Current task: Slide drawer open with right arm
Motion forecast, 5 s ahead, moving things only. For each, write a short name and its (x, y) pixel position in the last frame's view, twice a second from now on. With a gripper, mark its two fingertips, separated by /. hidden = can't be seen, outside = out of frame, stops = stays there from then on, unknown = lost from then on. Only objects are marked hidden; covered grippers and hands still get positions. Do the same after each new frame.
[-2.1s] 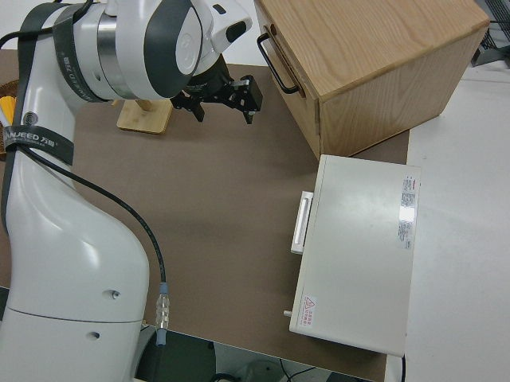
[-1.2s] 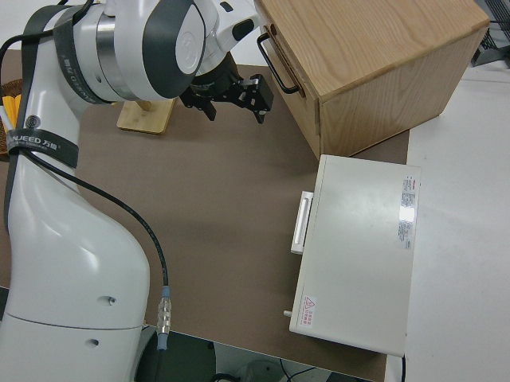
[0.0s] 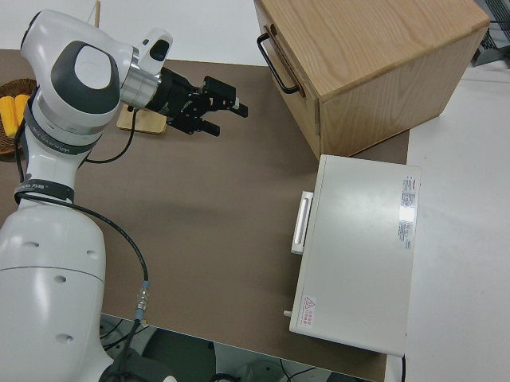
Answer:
wooden drawer with black handle: (336, 46) (336, 46) (336, 46) (336, 46) (336, 46) (336, 46) (336, 46) (336, 46) (336, 46) (329, 50) (306, 61)
black robot gripper: (246, 113)/(218, 132) (248, 107)/(232, 131) (250, 98)/(241, 124) (253, 88)/(248, 115) (256, 78)/(256, 106) (267, 69)/(267, 97) (276, 63)/(275, 89) (277, 65)/(277, 84) (279, 67)/(279, 78) (271, 72)/(272, 79) (247, 84)/(247, 90)

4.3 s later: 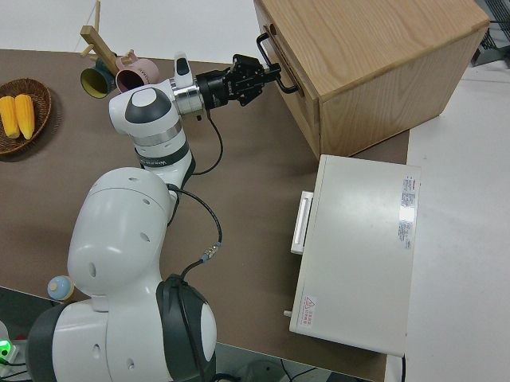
wooden drawer with black handle: (336, 46) (314, 57) (291, 68) (269, 78) (251, 87) (239, 93) (233, 95) stops
small green packet: hidden hidden hidden (258, 98) (240, 108) (228, 114) (223, 117) stops
black robot gripper: (280, 68)/(280, 75) (255, 80)/(255, 86) (230, 91)/(231, 98) (206, 102)/(207, 109) (188, 112)/(189, 118) (176, 119)/(176, 126) (166, 120)/(168, 132) (160, 115)/(163, 136) (153, 114)/(157, 140) (148, 118)/(151, 142) (153, 124)/(143, 142)

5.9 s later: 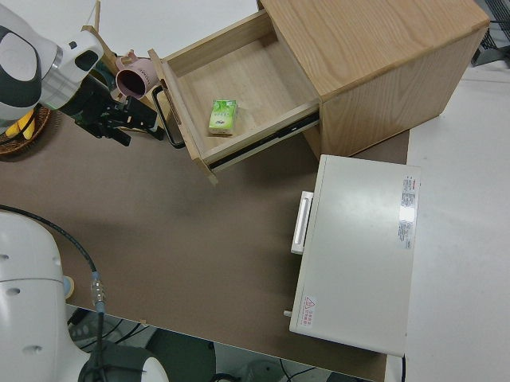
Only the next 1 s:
black robot gripper: (162, 136)/(129, 142) (193, 142)/(151, 138) (211, 146)/(165, 135)

